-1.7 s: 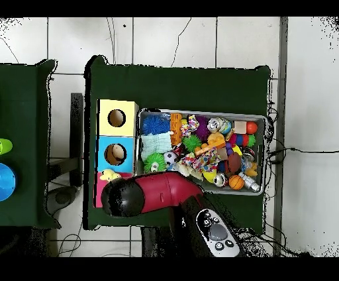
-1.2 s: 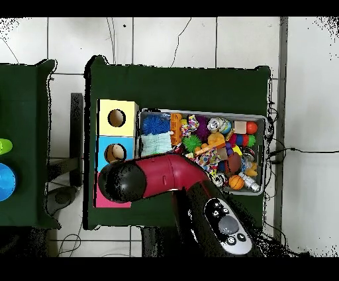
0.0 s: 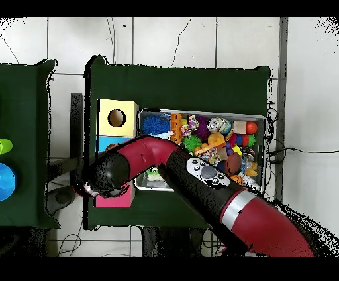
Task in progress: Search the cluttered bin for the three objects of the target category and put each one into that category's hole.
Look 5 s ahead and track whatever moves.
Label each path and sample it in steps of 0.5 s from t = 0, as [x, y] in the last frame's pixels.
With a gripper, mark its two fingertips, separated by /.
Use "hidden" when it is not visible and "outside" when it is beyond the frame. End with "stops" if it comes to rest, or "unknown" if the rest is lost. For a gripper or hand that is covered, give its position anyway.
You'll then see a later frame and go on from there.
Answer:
gripper: [89, 188]/[98, 180] [93, 184]/[101, 175] [95, 183]/[103, 174] [99, 185]/[107, 176] [107, 183]/[115, 174] [111, 183]/[118, 173] [112, 184]/[119, 174] [110, 182]/[117, 173] [110, 182]/[116, 173] [112, 182]/[119, 172] [110, 184]/[116, 175]

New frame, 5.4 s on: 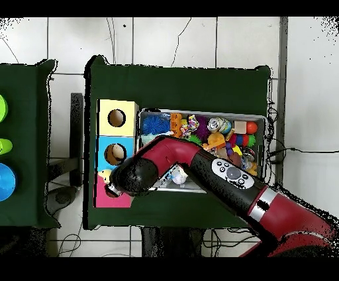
yellow plush toy: [108, 175] [107, 182] [110, 190] hidden hidden hidden hidden hidden hidden hidden hidden
gripper: [111, 183]/[113, 179] [111, 187]/[111, 187] [112, 199]/[113, 199] [118, 205]/[118, 204] [122, 202]/[122, 201] [124, 203]/[124, 203] [123, 203]/[123, 203] [116, 201]/[116, 201] [107, 191]/[107, 191] [112, 185]/[112, 185] [111, 183]/[111, 183]

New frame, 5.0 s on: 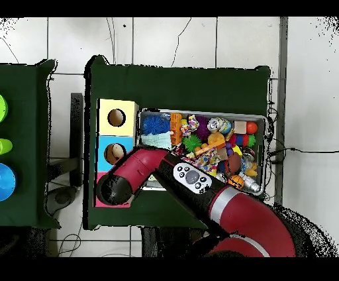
gripper: [111, 183]/[112, 183] [108, 190]/[112, 183] [111, 185]/[111, 185] [111, 184]/[111, 184] [111, 183]/[111, 183] [112, 184]/[112, 183] [106, 192]/[113, 183] stops

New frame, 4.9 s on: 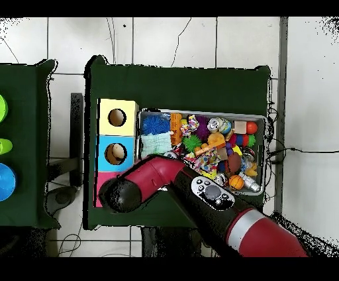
gripper: [106, 191]/[113, 183] [106, 192]/[113, 183] [107, 192]/[114, 183] [107, 192]/[113, 183] [108, 194]/[115, 185] [118, 198]/[126, 190] [123, 194]/[131, 186] [135, 176]/[144, 169] [155, 160]/[165, 154] [186, 154]/[195, 146] [191, 147]/[199, 139]

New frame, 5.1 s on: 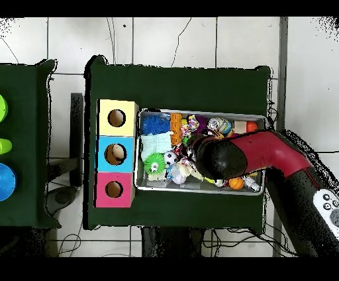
gripper: [188, 145]/[196, 137] [180, 133]/[188, 124] [203, 141]/[209, 132] [226, 144]/[231, 134] [240, 139]/[243, 128] [239, 130]/[242, 119] [240, 123]/[244, 112] [251, 122]/[254, 111] [254, 128]/[254, 116] [251, 136]/[249, 125] [253, 149]/[250, 139]

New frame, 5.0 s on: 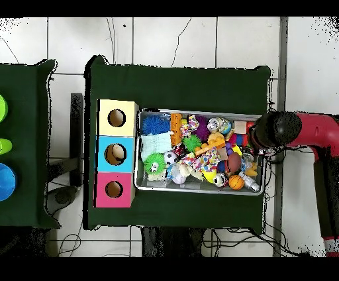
gripper: [253, 148]/[250, 138] [254, 157]/[251, 148] [257, 164]/[254, 155] [258, 168]/[255, 159] [247, 166]/[245, 156] [244, 167]/[242, 157] [254, 168]/[252, 159] [264, 171]/[262, 161] [268, 173]/[267, 164] [266, 175]/[265, 165] [260, 171]/[259, 161]

